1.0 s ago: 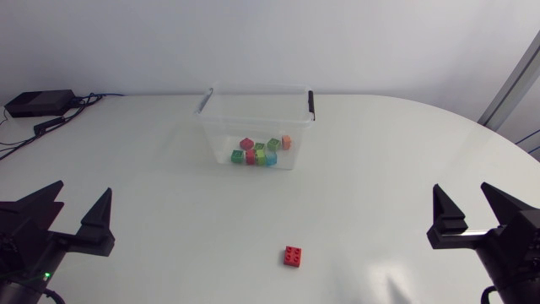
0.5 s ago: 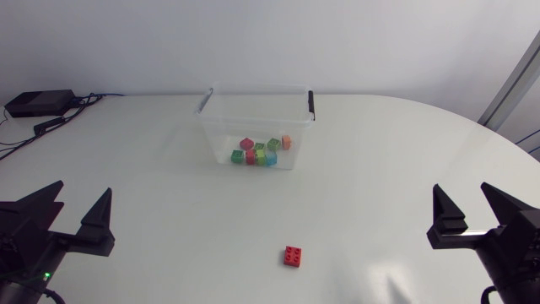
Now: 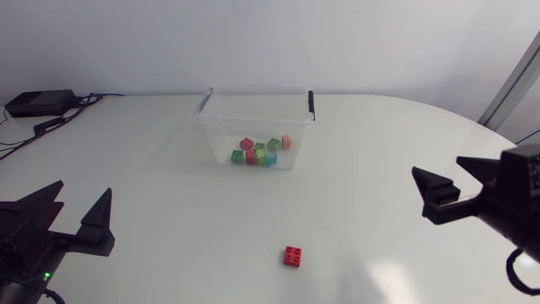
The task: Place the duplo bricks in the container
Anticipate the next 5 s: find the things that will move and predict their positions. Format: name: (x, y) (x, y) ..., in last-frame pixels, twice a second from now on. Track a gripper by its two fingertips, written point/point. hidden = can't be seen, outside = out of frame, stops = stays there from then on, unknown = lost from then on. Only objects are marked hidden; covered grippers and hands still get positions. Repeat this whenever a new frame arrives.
red duplo brick: (292, 257) (292, 257) (292, 257) (292, 257) (294, 256) (295, 255) (293, 237) (301, 148) (298, 122) (289, 139) (284, 156)
robot's right gripper: (405, 174)/(451, 163) (315, 249)/(338, 210) (295, 276)/(311, 237) (283, 276)/(297, 239) (284, 266)/(292, 245) (291, 274)/(301, 246) (293, 267)/(297, 254) (302, 169)/(311, 159) (284, 97)/(295, 91) (283, 103)/(304, 95) (312, 62)/(350, 52)

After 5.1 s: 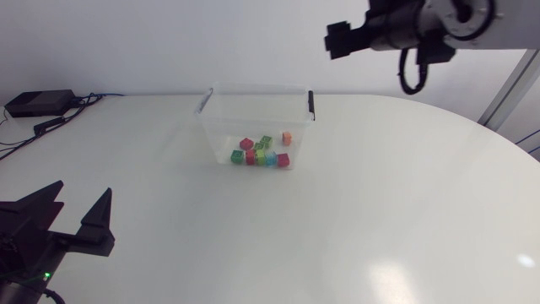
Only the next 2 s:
robot's right gripper: (331, 47)/(373, 38) (400, 55)/(455, 47) (447, 114)/(509, 109) (440, 161)/(496, 158) (422, 188)/(470, 186)

